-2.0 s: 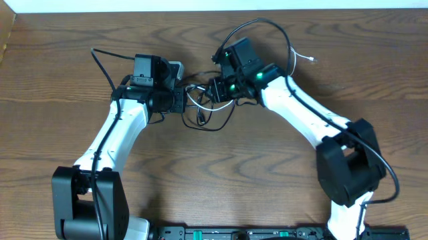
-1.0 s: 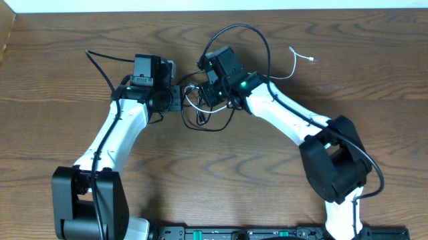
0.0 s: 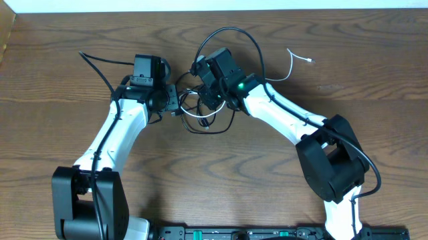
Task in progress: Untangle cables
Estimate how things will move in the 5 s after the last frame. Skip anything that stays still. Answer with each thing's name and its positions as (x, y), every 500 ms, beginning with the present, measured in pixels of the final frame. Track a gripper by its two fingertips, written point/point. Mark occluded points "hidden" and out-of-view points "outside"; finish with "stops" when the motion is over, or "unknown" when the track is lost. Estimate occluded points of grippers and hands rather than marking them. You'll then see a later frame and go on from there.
white cable: (231, 94) (219, 101) (214, 104) (214, 105) (211, 107) (211, 108) (210, 110) stops
black cable: (203, 105) (194, 110) (191, 113) (189, 115) (187, 117) stops
robot's left gripper: (165, 98)/(173, 97) (153, 101)/(165, 97) (155, 108)/(166, 103) (155, 109)/(166, 103) (158, 110)/(166, 105) (169, 109)/(171, 107) (172, 108)/(174, 106) (177, 104)/(178, 104) (169, 103)/(175, 99) (161, 105)/(168, 100) (161, 105)/(168, 100)
robot's right gripper: (199, 94)/(204, 89) (187, 105)/(192, 96) (187, 108)/(191, 98) (184, 115)/(192, 103) (184, 118)/(190, 107) (184, 121)/(190, 110) (184, 118)/(191, 115) (188, 121)/(192, 122) (191, 110)/(200, 111) (207, 115)/(216, 116) (200, 119)/(208, 119)

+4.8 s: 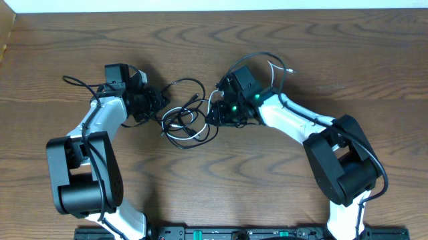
white cable: (209, 111) (209, 111) (208, 111) (208, 111) (211, 97) (223, 87) (257, 77) (276, 90) (285, 92) (286, 95) (278, 98)
black cable: (187, 118) (187, 118) (187, 118) (187, 118) (187, 119) (195, 120) (218, 129) (262, 148) (245, 130) (234, 117) (231, 115)
robot's left gripper: (161, 105)/(168, 100) (161, 105)/(168, 100) (161, 105)/(168, 100) (161, 105)/(168, 100) (161, 105)/(168, 100) (161, 105)/(169, 100) (161, 105)/(169, 100) (159, 107)/(171, 98) (158, 107)/(171, 98) (159, 107)/(171, 98) (171, 104)/(183, 97)
robot's right gripper: (206, 121)/(213, 121) (198, 120)/(204, 120) (199, 115)/(203, 114) (198, 113)/(198, 113) (194, 93)/(194, 93) (207, 73)/(207, 73) (232, 60)/(232, 60) (241, 36)/(241, 36) (279, 61)/(279, 61) (260, 52)/(260, 52) (252, 61)/(252, 61)

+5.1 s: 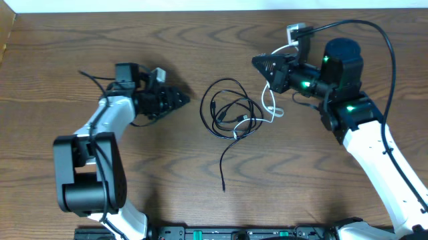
white cable: (278, 97) (292, 102) (298, 105) (309, 85) (330, 70) (335, 92) (341, 100) (347, 104) (353, 108) (352, 108) (353, 104)
black cable: (231, 115) (232, 115) (241, 116) (242, 116) (240, 115) (237, 115) (228, 114) (218, 113) (207, 111) stops
robot's left gripper: (176, 105)/(189, 99) (194, 111)/(210, 108) (210, 117)/(228, 118) (210, 114)/(222, 116) (208, 112)/(221, 114) (199, 110)/(212, 113) (175, 108)/(189, 108) (163, 109)/(176, 106) stops
robot's right gripper: (253, 60)/(253, 60) (277, 55)/(277, 55) (287, 58)/(287, 58) (293, 20)/(293, 20) (325, 10)/(325, 10) (334, 36)/(334, 36) (359, 8)/(359, 8) (373, 31)/(373, 31) (370, 76)/(371, 77) (341, 90)/(368, 106) (317, 88)/(338, 104)

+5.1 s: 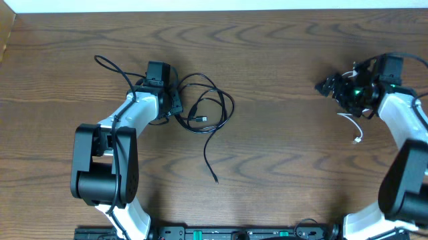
robot's right gripper: (317, 85)/(338, 100) (328, 94)/(328, 95) (336, 113)/(336, 113) (356, 106)/(356, 106) (339, 117)/(339, 117) (365, 107)/(365, 107) (350, 89)/(373, 94) (346, 83)/(368, 89) (347, 100)/(355, 101) (350, 104)/(350, 104) (358, 87)/(360, 87)

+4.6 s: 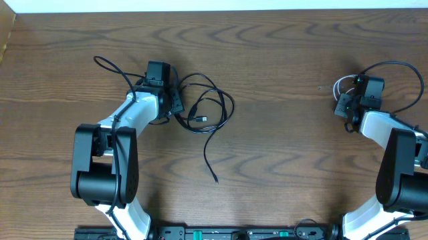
white cable: (354, 95) (354, 95) (354, 95) (354, 95) (359, 87) (369, 79) (377, 73) stops
black cable: (205, 111) (205, 111) (205, 111) (205, 111) (205, 111) (205, 111) (205, 111) (204, 112) (202, 113) (199, 113) (197, 113)
robot's left gripper: (164, 109)/(179, 105) (164, 109)/(179, 105) (164, 109)/(179, 105) (164, 109)/(179, 105) (164, 109)/(179, 105) (164, 109)/(179, 105) (164, 109)/(179, 105) (166, 108)/(177, 105) (173, 107)/(174, 107) (163, 106)/(164, 105) (160, 106)/(161, 106)
robot's right gripper: (350, 104)/(350, 104) (358, 92)/(360, 92) (353, 109)/(353, 109) (349, 116)/(349, 116) (351, 101)/(351, 101) (359, 82)/(359, 82) (350, 86)/(357, 88) (306, 76)/(334, 82) (258, 89)/(276, 88) (213, 104)/(216, 103) (206, 113)/(210, 111)

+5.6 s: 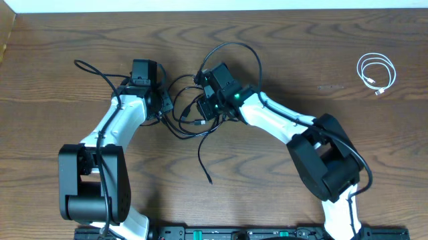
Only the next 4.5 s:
robot's right gripper: (198, 108)/(203, 105) (204, 104)/(217, 98) (212, 101)/(212, 101) (212, 101)/(214, 100) (211, 104)/(217, 102) (211, 105)/(218, 102) (211, 107)/(219, 104) (210, 108)/(220, 104) (205, 96)/(210, 94) (209, 101)/(213, 99)

